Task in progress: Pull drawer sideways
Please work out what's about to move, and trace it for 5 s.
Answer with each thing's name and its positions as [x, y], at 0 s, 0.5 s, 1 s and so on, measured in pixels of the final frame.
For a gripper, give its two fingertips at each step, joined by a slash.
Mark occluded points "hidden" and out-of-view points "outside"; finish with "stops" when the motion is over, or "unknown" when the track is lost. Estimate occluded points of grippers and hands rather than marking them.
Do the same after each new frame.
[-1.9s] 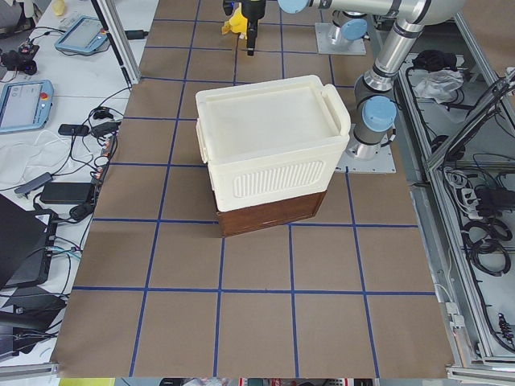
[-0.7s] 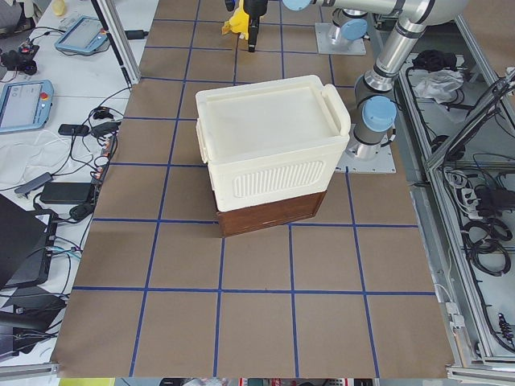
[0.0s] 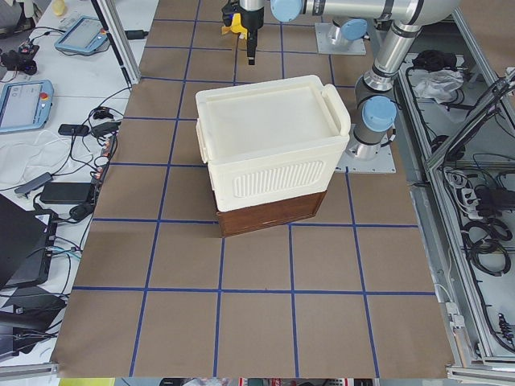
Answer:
black robot gripper: [251, 65]/[251, 61] [259, 86]/[258, 82] [260, 102]/[258, 99] [260, 115]/[256, 113] [258, 126]/[254, 125] [256, 136]/[252, 135] [253, 140]/[248, 140] [251, 143]/[246, 143] stops

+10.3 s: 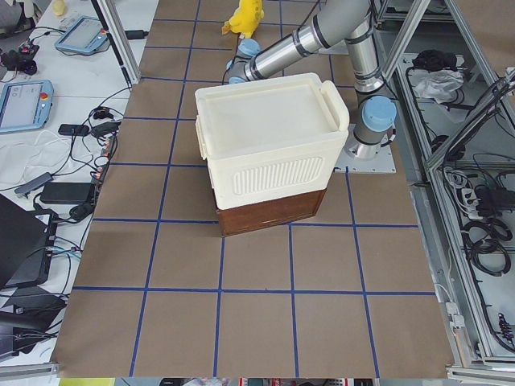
black robot gripper: [246, 142]/[244, 142] [246, 140]/[244, 140] [246, 137]/[244, 137] [246, 135]/[244, 135] [247, 134]/[244, 134] [247, 132]/[245, 132] [246, 130]/[244, 130] [246, 127]/[243, 127] [245, 125]/[243, 125] stops

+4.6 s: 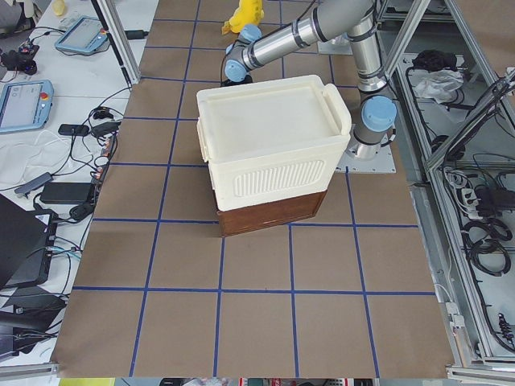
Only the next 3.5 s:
black robot gripper: [245, 123]/[242, 123] [245, 121]/[242, 121] [246, 119]/[242, 119] [248, 109]/[244, 108] [249, 97]/[246, 94] [251, 83]/[248, 79] [250, 65]/[249, 61] [252, 57]/[251, 54]

